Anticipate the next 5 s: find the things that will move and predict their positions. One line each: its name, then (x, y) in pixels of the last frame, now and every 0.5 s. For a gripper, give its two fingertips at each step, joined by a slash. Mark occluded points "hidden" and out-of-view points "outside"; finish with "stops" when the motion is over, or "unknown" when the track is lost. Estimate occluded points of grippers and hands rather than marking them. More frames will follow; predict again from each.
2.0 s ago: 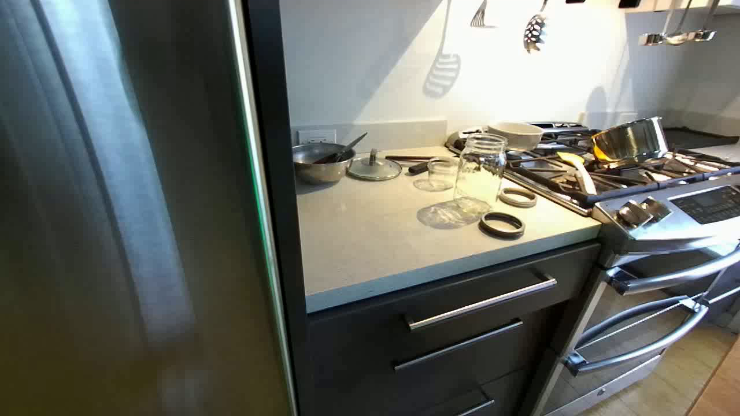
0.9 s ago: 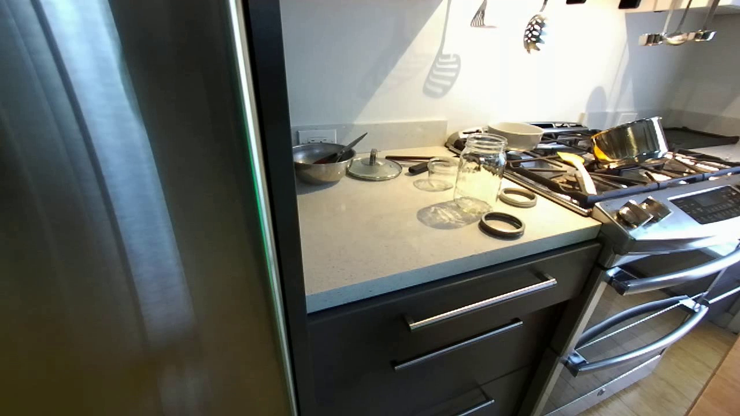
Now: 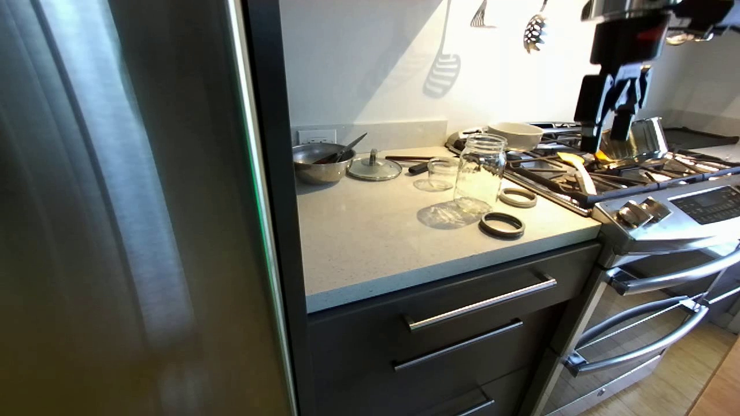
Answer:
gripper: (616, 142)/(589, 154) (613, 154)/(589, 166) (589, 166)/(571, 180) (572, 188)/(556, 203) (569, 192)/(553, 207) (562, 195)/(539, 207) (551, 203)/(526, 213) (538, 206)/(515, 216) (526, 215)/(505, 224) (521, 218)/(506, 225) (518, 213)/(498, 222)

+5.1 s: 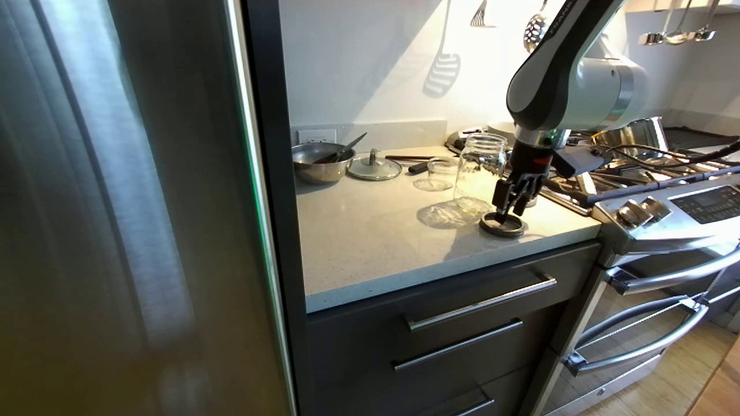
dark jar lid ring: (502, 225) (499, 219) (509, 205) (521, 191) (530, 176) (534, 159) (528, 140) (519, 124) (507, 126) (498, 133) (494, 135)
gripper: (515, 215)/(498, 223) (508, 220)/(505, 221) (509, 210)/(507, 211) (521, 200)/(519, 202) (536, 174)/(535, 175) (538, 159)/(536, 161) (535, 140)/(534, 142) (526, 119)/(524, 121) (515, 120)/(514, 122) (506, 131)/(504, 133) (503, 131)/(501, 133)

